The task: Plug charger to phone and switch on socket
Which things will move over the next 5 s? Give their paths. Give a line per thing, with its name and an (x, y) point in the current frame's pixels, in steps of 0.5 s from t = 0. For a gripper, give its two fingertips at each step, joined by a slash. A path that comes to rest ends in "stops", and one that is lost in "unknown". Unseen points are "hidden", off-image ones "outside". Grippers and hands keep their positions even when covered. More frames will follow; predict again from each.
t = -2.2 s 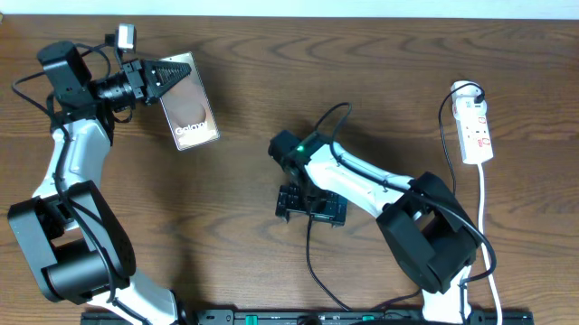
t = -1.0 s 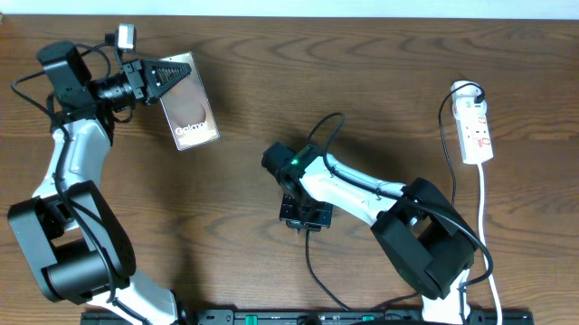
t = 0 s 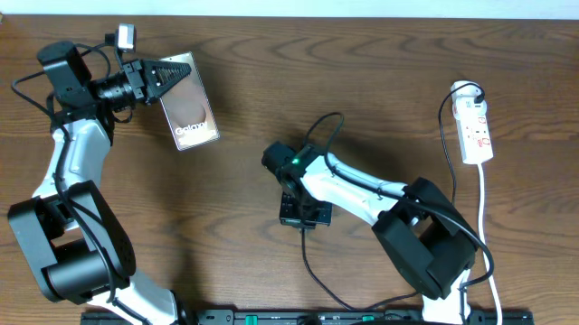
black charging cable: (405, 227) (391, 216) (390, 216) (406, 205) (406, 205) (406, 205) (406, 205) (406, 205) (406, 205) (408, 209) (410, 213)
robot's right gripper: (303, 227)/(303, 227) (264, 211)/(264, 211) (263, 210)/(263, 210) (326, 181)/(326, 181) (322, 180)/(345, 185) (324, 181)/(328, 182) (322, 180)/(329, 182) (322, 178)/(330, 180) (328, 179)/(328, 179) (334, 192)/(334, 192) (334, 204)/(334, 204)

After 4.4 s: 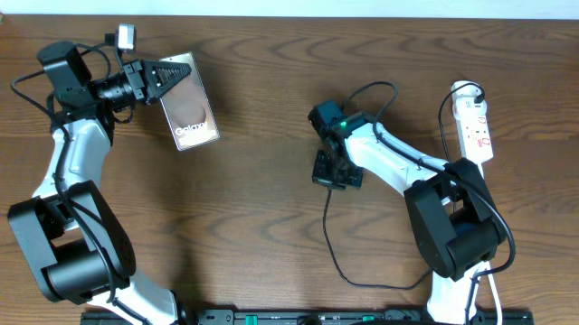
Galaxy smartphone: (189, 101) (189, 101) (189, 101) (189, 101) (198, 101) (202, 101) (209, 101) (214, 97) (214, 92) (217, 95) (219, 96)
black charging cable: (408, 208) (410, 212) (405, 213) (374, 200) (364, 194) (362, 192) (362, 192) (362, 191) (362, 189) stops
robot's left gripper: (189, 70)/(189, 69) (189, 70)/(189, 69) (189, 70)/(189, 69) (189, 70)/(189, 69) (202, 71)/(202, 70) (206, 70)/(206, 70) (213, 69)/(214, 69) (219, 66)/(219, 66) (218, 61)/(218, 61) (224, 64)/(224, 64) (225, 66)/(225, 66)
robot's right gripper: (331, 186)/(331, 186) (336, 202)/(336, 202) (310, 195)/(310, 195) (246, 176)/(246, 176) (237, 169)/(237, 169) (235, 171)/(235, 171) (234, 170)/(234, 170) (234, 167)/(234, 167) (234, 161)/(234, 161) (233, 158)/(233, 158) (233, 156)/(233, 156)

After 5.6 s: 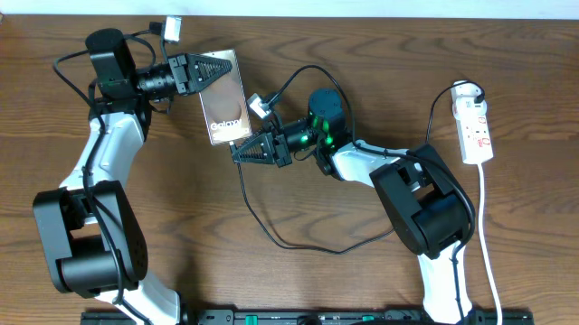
Galaxy smartphone: (223, 97) (223, 97) (223, 95) (222, 94) (222, 92) (224, 95) (223, 98) (187, 121) (182, 147) (190, 164) (187, 165)
black charging cable: (361, 186) (361, 186) (361, 185) (360, 184) (360, 183) (360, 185) (359, 186) (348, 190) (348, 197) (349, 202) (349, 202)
robot's left gripper: (231, 66)/(231, 66) (231, 66)/(231, 66) (231, 66)/(231, 66) (230, 64)/(230, 64) (228, 62)/(228, 62) (231, 66)/(231, 66) (229, 67)/(229, 67) (186, 94)/(186, 93) (178, 121)/(179, 120) (187, 145)/(187, 144) (184, 146)/(184, 145)
robot's right gripper: (234, 156)/(234, 156) (235, 156)/(235, 156) (236, 155)/(236, 155) (235, 151)/(235, 151) (234, 147)/(234, 147) (233, 137)/(235, 131) (234, 139)/(236, 129) (250, 130)/(251, 122) stops

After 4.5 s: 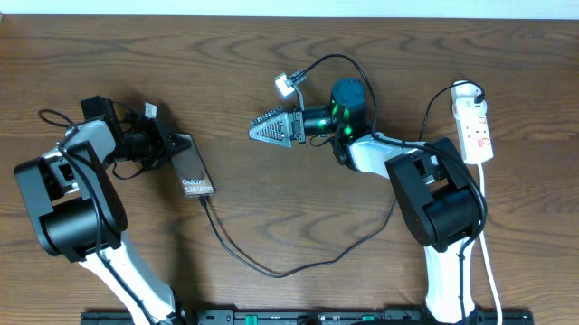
robot's left gripper: (187, 145)/(187, 144) (184, 146)/(184, 145) (178, 148)/(182, 144) (178, 155)/(186, 146) (174, 163)/(184, 153) (167, 171)/(178, 160) (171, 134)/(194, 123) (184, 130)/(209, 121) (183, 128)/(210, 119) stops
robot's right gripper: (251, 133)/(252, 126) (251, 133)/(252, 126) (251, 133)/(252, 126) (251, 133)/(252, 126) (251, 134)/(252, 127) (251, 135)/(252, 128) (252, 131)/(261, 137) (315, 122)/(336, 141) (424, 84)/(470, 100) (516, 89)/(549, 116) (488, 97)/(518, 114)

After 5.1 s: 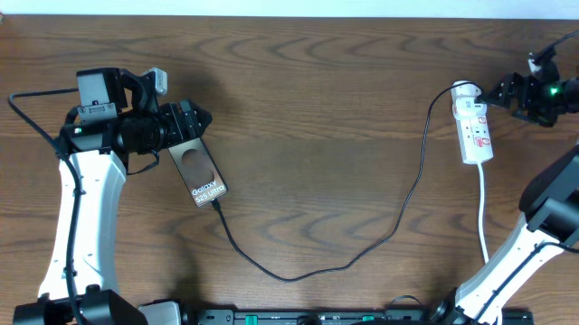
robot's right gripper: (484, 98)/(514, 112) (462, 95)/(489, 104) (459, 96)/(489, 106) (458, 99)/(489, 111) (454, 105)/(483, 117) (453, 105)/(482, 119) (452, 105)/(480, 119) (452, 105)/(480, 121) (473, 124)/(505, 148) (507, 102)/(549, 130) (509, 104)/(552, 133)

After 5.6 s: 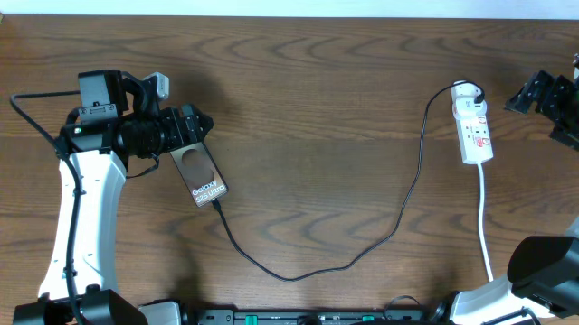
robot's left gripper: (181, 132)/(212, 122) (180, 124)/(217, 123) (182, 170)/(224, 185) (170, 181)/(213, 191) (143, 188)/(186, 184) (144, 187)/(187, 184) (147, 186)/(191, 185) stops
robot's right gripper: (509, 104)/(552, 133) (508, 104)/(551, 133) (508, 104)/(551, 133) (508, 104)/(551, 133) (508, 104)/(551, 133) (508, 104)/(551, 133) (508, 104)/(551, 133) (508, 104)/(551, 133) (510, 91)/(553, 121) (438, 74)/(488, 81) (420, 170)/(466, 173)

